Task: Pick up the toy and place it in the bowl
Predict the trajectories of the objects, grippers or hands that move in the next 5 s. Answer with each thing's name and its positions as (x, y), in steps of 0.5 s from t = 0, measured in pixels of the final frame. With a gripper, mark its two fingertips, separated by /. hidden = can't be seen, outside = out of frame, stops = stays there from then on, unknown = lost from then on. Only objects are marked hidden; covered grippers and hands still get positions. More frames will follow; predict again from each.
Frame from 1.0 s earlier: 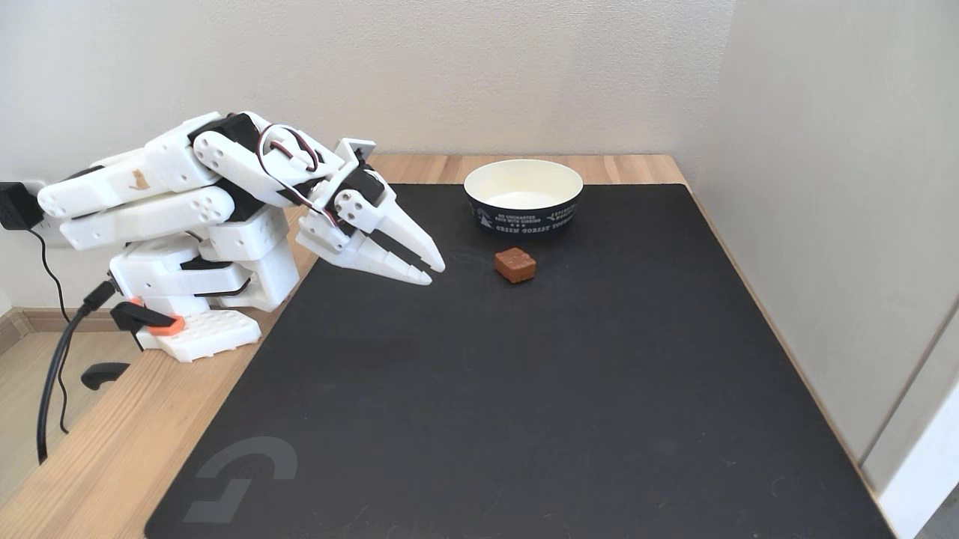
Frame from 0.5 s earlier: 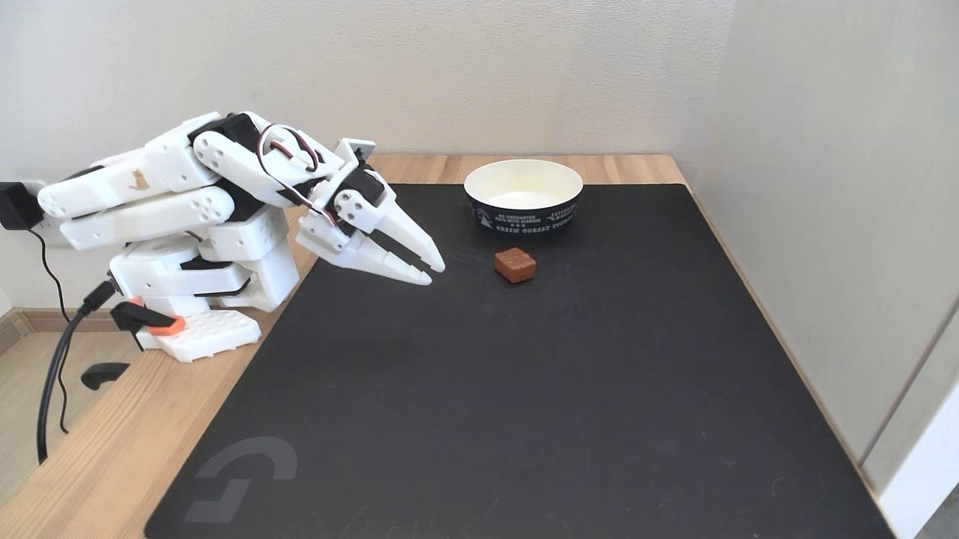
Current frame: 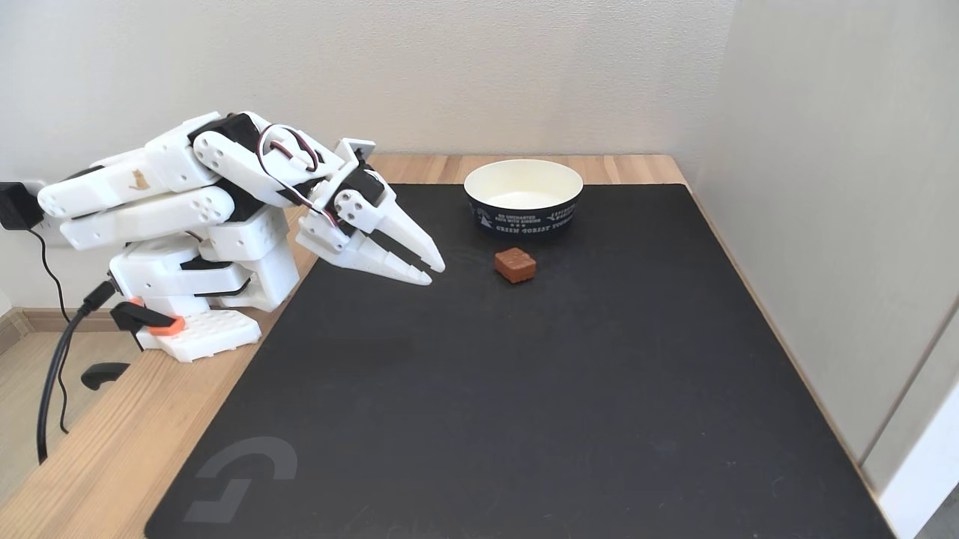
small brown toy block: (515, 265) (515, 265) (515, 265) (515, 265) (515, 265) (517, 265) (520, 264) (540, 162) (534, 160) (524, 184) (517, 201)
gripper: (432, 279)/(433, 277) (433, 281)/(444, 268) (431, 280)/(461, 244) (449, 232)/(494, 214) (493, 271)/(540, 259) (495, 287)/(537, 278) (502, 279)/(509, 277) (532, 150)/(537, 146) (533, 163)/(538, 159) (530, 177)/(544, 167) (540, 162)/(549, 155)

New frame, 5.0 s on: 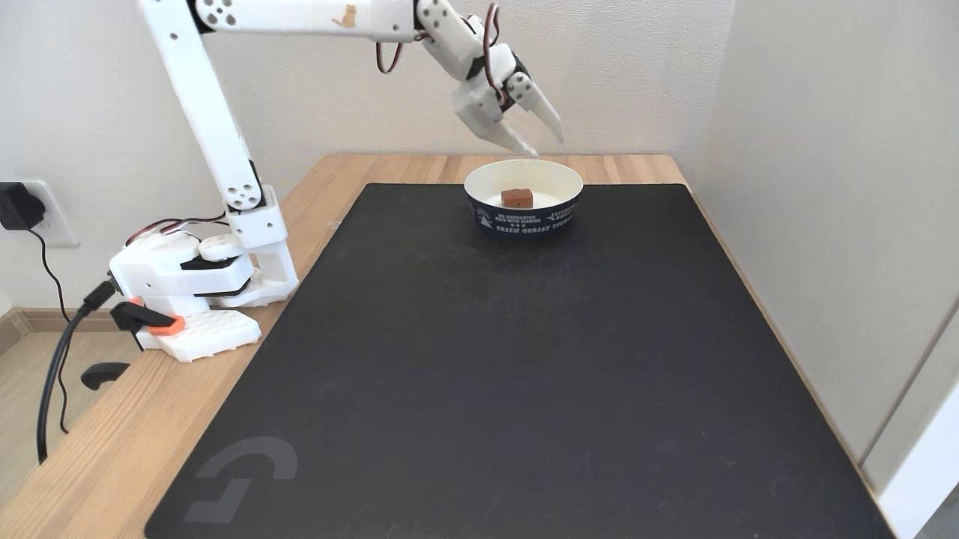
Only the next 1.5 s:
gripper: (540, 157)/(548, 152) (472, 204)/(472, 203) (430, 283)/(431, 282) (428, 285)/(429, 285)

